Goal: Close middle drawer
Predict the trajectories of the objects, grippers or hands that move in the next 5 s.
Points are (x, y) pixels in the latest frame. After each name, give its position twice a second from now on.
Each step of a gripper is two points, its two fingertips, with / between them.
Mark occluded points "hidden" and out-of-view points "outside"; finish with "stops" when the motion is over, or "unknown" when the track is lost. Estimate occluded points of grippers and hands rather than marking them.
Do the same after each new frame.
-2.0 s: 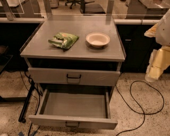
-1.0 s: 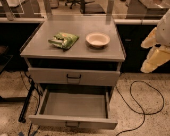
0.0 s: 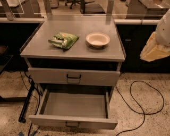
robot gripper: (141, 56)/(142, 58) (132, 69)/(133, 72) (121, 90)/(122, 93) (120, 95)/(121, 98) (115, 113)/(116, 116) (110, 121)/(111, 123) (108, 124)/(109, 126) (103, 128)/(104, 130) (99, 130)/(100, 131) (97, 131)/(98, 133) (98, 133)/(99, 134)

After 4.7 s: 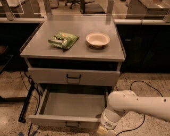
grey drawer with black handle: (74, 107) (74, 107) (74, 107) (74, 107) (74, 107) (74, 107) (74, 107) (74, 107) (75, 103) (75, 100) (75, 100)
robot gripper: (97, 131)/(99, 133) (98, 134)/(99, 135) (98, 133)/(99, 134) (98, 130)/(99, 132) (98, 129)/(99, 131) (98, 129)/(99, 131) (98, 129)/(100, 131) (99, 126)/(99, 133) (100, 120)/(97, 135) (101, 117)/(97, 135) (99, 123)/(98, 133)

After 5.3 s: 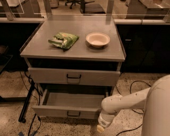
grey drawer with black handle: (75, 100) (75, 100) (75, 100) (75, 100) (75, 100) (75, 100) (75, 100) (75, 99) (75, 96) (76, 94) (76, 93)
robot gripper: (97, 127)/(99, 131) (97, 127)/(99, 129) (95, 124)/(96, 125) (93, 121)/(94, 123) (90, 119)/(92, 121) (88, 118)/(90, 120) (88, 118)/(90, 120) (89, 116)/(90, 120) (90, 112)/(88, 123) (92, 107)/(87, 126) (90, 111)/(88, 123)

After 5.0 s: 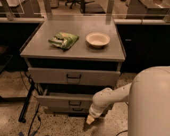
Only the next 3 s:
robot gripper: (90, 111)/(88, 123) (88, 115)/(89, 119) (86, 114)/(87, 116) (85, 109)/(87, 111) (86, 106)/(88, 107) stops

